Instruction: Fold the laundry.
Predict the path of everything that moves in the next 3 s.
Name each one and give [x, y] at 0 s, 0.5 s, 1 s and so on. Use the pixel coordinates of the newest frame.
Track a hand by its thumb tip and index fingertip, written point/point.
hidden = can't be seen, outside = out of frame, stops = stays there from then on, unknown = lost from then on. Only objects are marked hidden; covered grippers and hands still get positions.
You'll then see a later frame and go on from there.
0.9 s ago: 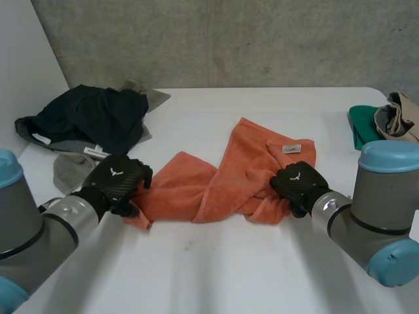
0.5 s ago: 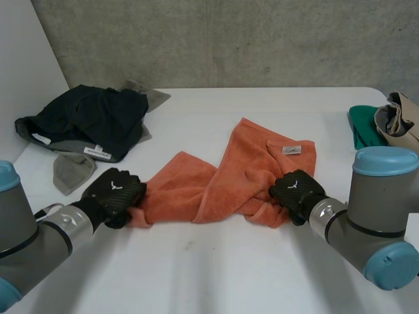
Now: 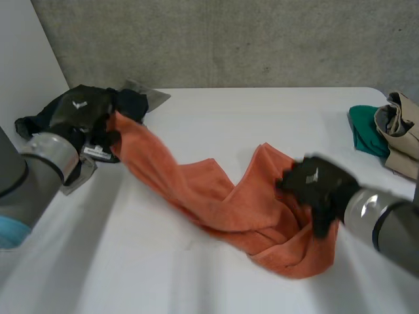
orange towel: [236, 203] [216, 188] [209, 183] [206, 138] [194, 45] [212, 151] [211, 155]
left robot hand: [118, 136]/[111, 121] [128, 79]/[120, 58] [127, 57]/[117, 35] [116, 50]/[106, 28] outside [91, 147]/[84, 137] [80, 181]/[80, 165]
right robot hand: [320, 236]/[280, 188] [290, 187]/[261, 161] [269, 169]/[249, 156] [291, 114]/[279, 100] [345, 71]/[336, 45] [322, 183]/[310, 158] [353, 181]/[343, 164]

